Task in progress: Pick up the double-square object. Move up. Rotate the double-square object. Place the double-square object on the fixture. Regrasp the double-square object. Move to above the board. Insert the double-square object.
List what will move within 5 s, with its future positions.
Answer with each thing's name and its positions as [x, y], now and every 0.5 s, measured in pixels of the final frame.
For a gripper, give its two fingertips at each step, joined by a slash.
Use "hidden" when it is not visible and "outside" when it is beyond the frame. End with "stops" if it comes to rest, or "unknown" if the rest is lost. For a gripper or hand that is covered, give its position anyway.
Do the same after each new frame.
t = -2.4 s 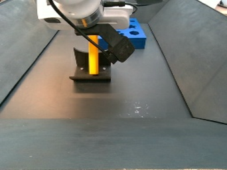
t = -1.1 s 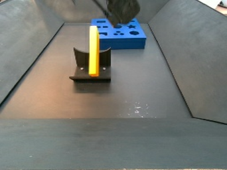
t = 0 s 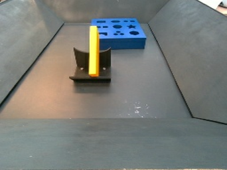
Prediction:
yellow double-square peg: [94, 51] [94, 51] [94, 51] [94, 51] [94, 51] [94, 51] [94, 51] [94, 51] [93, 49] [89, 41] [84, 24]
gripper: outside outside outside outside outside outside [77, 17]/[105, 15] [79, 32]/[105, 30] [85, 42]/[100, 41] [83, 30]/[95, 30] [79, 12]/[92, 13]

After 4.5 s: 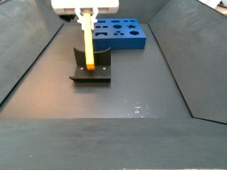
yellow double-square peg: [89, 41] [84, 24] [81, 8] [109, 2] hidden hidden hidden [115, 0] [111, 1] [106, 2] [106, 3]
gripper: [83, 30]/[95, 30] [79, 12]/[92, 13] outside outside outside outside outside outside outside outside outside

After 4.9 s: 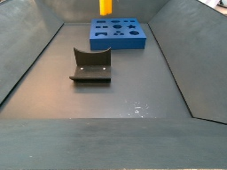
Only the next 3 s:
yellow double-square peg: [106, 2] [105, 5] [105, 8] [104, 9] [102, 9] [102, 10] [100, 18]
gripper: outside outside outside outside outside outside [101, 7]/[101, 10]

